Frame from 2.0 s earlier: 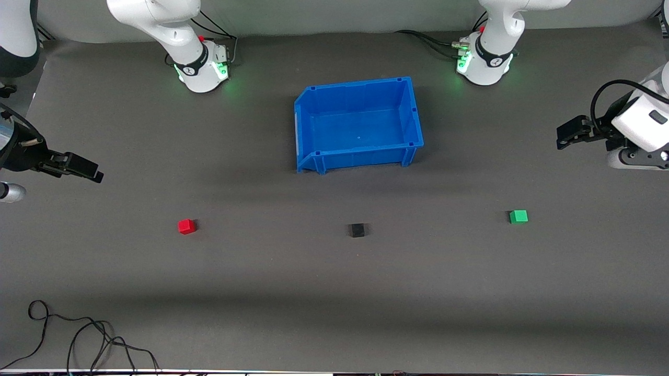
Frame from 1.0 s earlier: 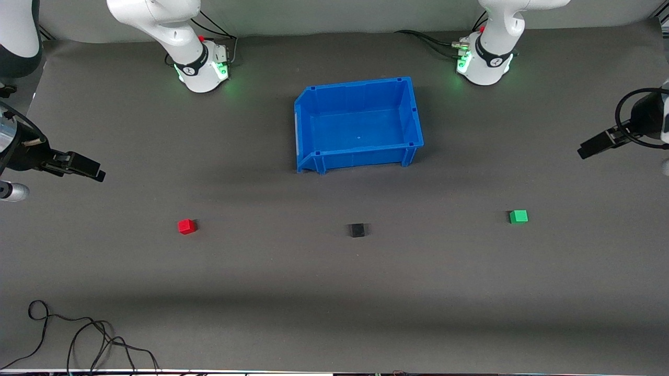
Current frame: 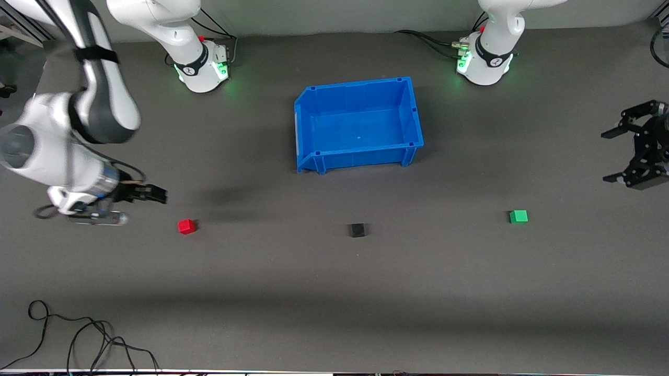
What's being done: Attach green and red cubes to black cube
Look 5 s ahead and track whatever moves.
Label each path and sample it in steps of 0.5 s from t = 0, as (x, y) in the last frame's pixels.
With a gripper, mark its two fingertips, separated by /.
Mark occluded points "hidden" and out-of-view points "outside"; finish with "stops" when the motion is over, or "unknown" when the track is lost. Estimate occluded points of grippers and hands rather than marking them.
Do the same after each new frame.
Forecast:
red cube: (187, 227) (187, 227) (186, 227) (184, 227) (182, 228) (181, 229) (181, 229) (181, 230) (199, 231) (231, 232) (263, 233)
green cube: (518, 216) (518, 216) (518, 216) (518, 216) (518, 216) (518, 216) (513, 225) (507, 234) (462, 236) (403, 233) (380, 229)
robot's left gripper: (607, 178)/(605, 138) (610, 211)/(600, 173) (575, 226)/(565, 193) (548, 226)/(540, 197) (535, 228)/(526, 201) (524, 230)/(517, 205) (520, 224)/(518, 213) (519, 238)/(516, 227) (461, 245)/(460, 233) (399, 241)/(399, 230) (379, 237)/(379, 226)
robot's right gripper: (134, 199)/(164, 201) (162, 214)/(190, 211) (166, 225)/(192, 220) (166, 227)/(189, 222) (170, 230)/(188, 227) (171, 234)/(188, 231) (173, 234)/(188, 232) (176, 234)/(187, 233) (198, 235)/(208, 237) (226, 235)/(233, 242) (255, 233)/(258, 244)

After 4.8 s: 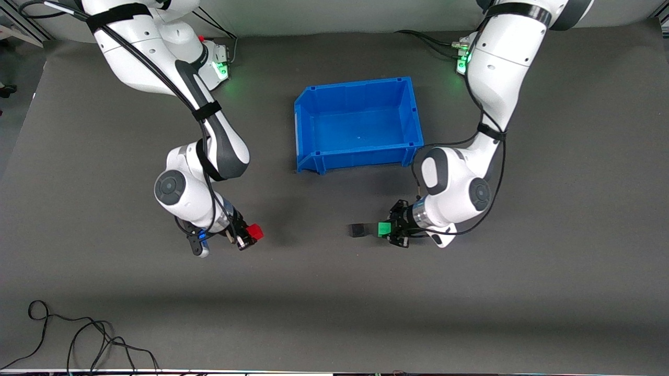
red cube: (254, 232) (277, 234) (303, 237) (322, 237) (328, 234) stops
green cube: (385, 229) (374, 230) (365, 231) (352, 228) stops
black cube: (358, 230) (357, 230) (351, 232) (338, 229) stops
robot's left gripper: (384, 237)/(384, 226) (374, 238)/(373, 227) (365, 238)/(363, 228) (352, 235)/(351, 225) (351, 235)/(350, 225) (350, 236)/(349, 224) (370, 253)/(367, 226) (431, 253)/(436, 223) (506, 222)/(524, 196) (560, 182)/(594, 171) (572, 148)/(616, 147)
robot's right gripper: (249, 232)/(254, 242) (272, 230)/(273, 242) (300, 232)/(300, 244) (317, 232)/(317, 244) (324, 230)/(324, 241) (323, 230)/(324, 242) (323, 229)/(323, 240) (321, 226)/(322, 252) (276, 214)/(280, 247) (182, 174)/(199, 208) (87, 167)/(119, 183)

